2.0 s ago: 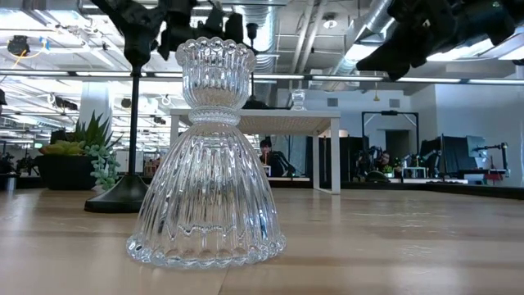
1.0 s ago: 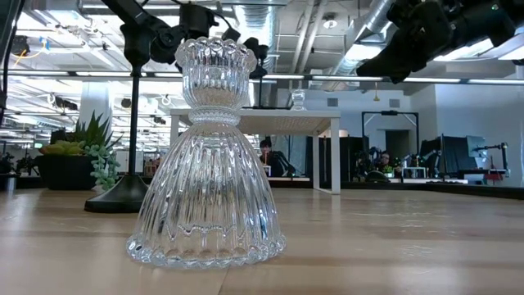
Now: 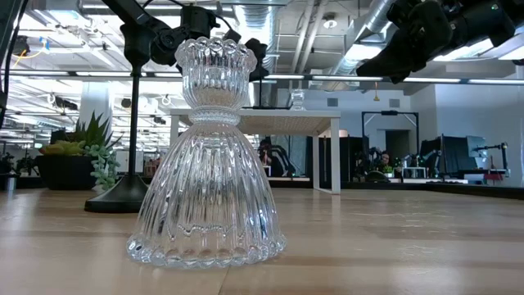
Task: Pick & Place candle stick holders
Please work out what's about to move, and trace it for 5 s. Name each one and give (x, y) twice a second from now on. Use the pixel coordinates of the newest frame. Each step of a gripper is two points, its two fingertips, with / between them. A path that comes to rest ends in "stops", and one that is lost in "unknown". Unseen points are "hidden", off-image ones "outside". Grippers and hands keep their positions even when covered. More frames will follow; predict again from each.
robot's left gripper: (263, 76)/(268, 73) (258, 76)/(266, 72) (238, 66)/(243, 61) (201, 24)/(201, 24) (166, 44)/(165, 43) (163, 65)/(163, 65) (164, 62)/(163, 61) stops
robot's right gripper: (356, 73)/(356, 73) (356, 73)/(356, 73) (356, 73)/(356, 73) (356, 73)/(356, 73) (356, 72)/(356, 72) (359, 76)/(359, 76) (442, 81)/(442, 81) (517, 35)/(517, 35) outside outside outside

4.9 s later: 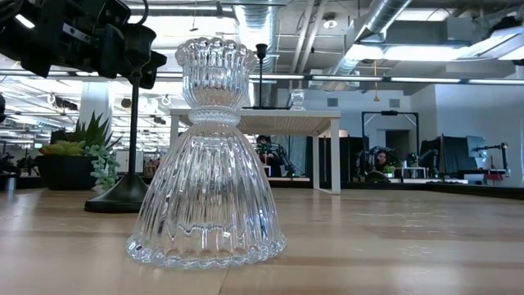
tall gold candlestick holder: hidden hidden hidden (519, 108) (428, 84) (354, 58) (329, 53) stops
robot's left gripper: (164, 60)/(164, 60) (164, 61)/(164, 60) (164, 61)/(164, 60) (164, 61)/(164, 60) (166, 64)/(166, 64) (212, 44)/(212, 44) (264, 27)/(263, 27) (302, 33)/(302, 33) (311, 30)/(311, 28) (320, 25)/(320, 15) (325, 21)/(327, 11)
robot's right gripper: outside outside outside outside (417, 102)/(417, 102) (343, 71)/(343, 71) (324, 68)/(324, 68) (328, 74)/(328, 74) (327, 75)/(327, 75) (327, 75)/(327, 75) (323, 71)/(323, 71)

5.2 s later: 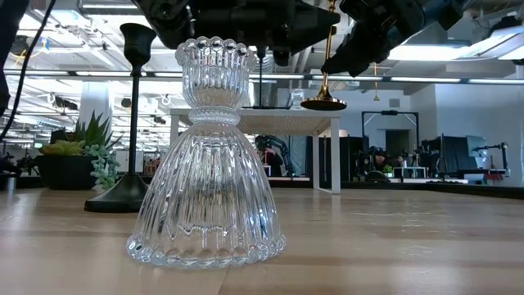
tall gold candlestick holder: (326, 53) (326, 53) (326, 53) (309, 50) (289, 45) (277, 43) hidden hidden hidden hidden hidden
robot's left gripper: (335, 26)/(338, 16) (337, 19)/(339, 12) (338, 17)/(338, 16) (338, 18)/(338, 17) (327, 18)/(327, 18) (267, 7)/(268, 7) (232, 44)/(232, 43) (230, 67)/(230, 67) (221, 74)/(222, 74) stops
robot's right gripper: (324, 71)/(324, 71) (324, 71)/(324, 71) (323, 71)/(323, 71) (324, 68)/(322, 70) (355, 63)/(353, 65) (372, 69)/(372, 69) (386, 98)/(386, 98) (386, 99)/(386, 99) (386, 99)/(386, 99) (383, 96)/(383, 96) (381, 94)/(381, 94)

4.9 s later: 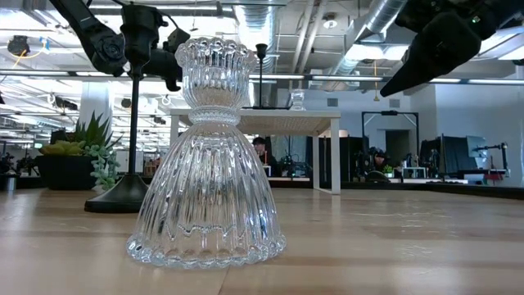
robot's left gripper: (218, 73)/(218, 73) (218, 75)/(221, 73) (216, 75)/(221, 73) (214, 77)/(224, 71) (217, 70)/(226, 64) (211, 81)/(216, 78) (208, 95)/(208, 95) (202, 109)/(202, 109) (211, 120)/(211, 120) (211, 85)/(211, 85) (200, 47)/(200, 46)

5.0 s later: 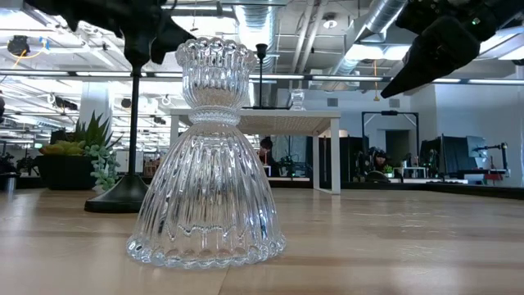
robot's left gripper: (200, 47)/(200, 46) (168, 62)/(168, 62) (157, 66)/(157, 65) (140, 77)/(140, 77) (149, 107)/(149, 107) (166, 124)/(166, 124) (195, 139)/(195, 139) (198, 154)/(198, 154) (209, 156)/(209, 157) (221, 158)/(222, 159) (225, 155)/(225, 156)
robot's right gripper: (382, 96)/(382, 96) (379, 92)/(379, 92) (373, 86)/(373, 86) (359, 104)/(359, 104) (343, 93)/(343, 93) (340, 94)/(340, 94) (343, 98)/(343, 98) (345, 101)/(345, 101) stops

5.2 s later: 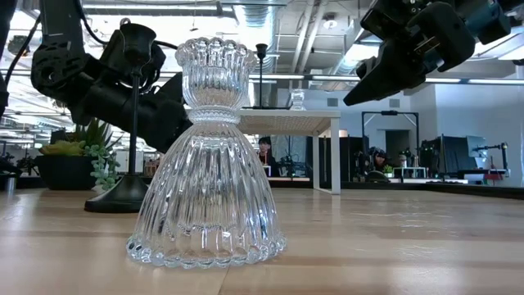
gold candlestick holder: hidden hidden (204, 58) (214, 49) (216, 52) hidden hidden hidden hidden hidden hidden
robot's left gripper: (225, 156)/(225, 156) (222, 145)/(222, 145) (212, 72)/(212, 71) (224, 45)/(224, 45) (218, 69)/(218, 69) (224, 90)/(225, 89) (224, 92)/(224, 91) (222, 93)/(222, 93) (219, 94)/(220, 93) (217, 96)/(221, 93) (210, 83)/(216, 79)

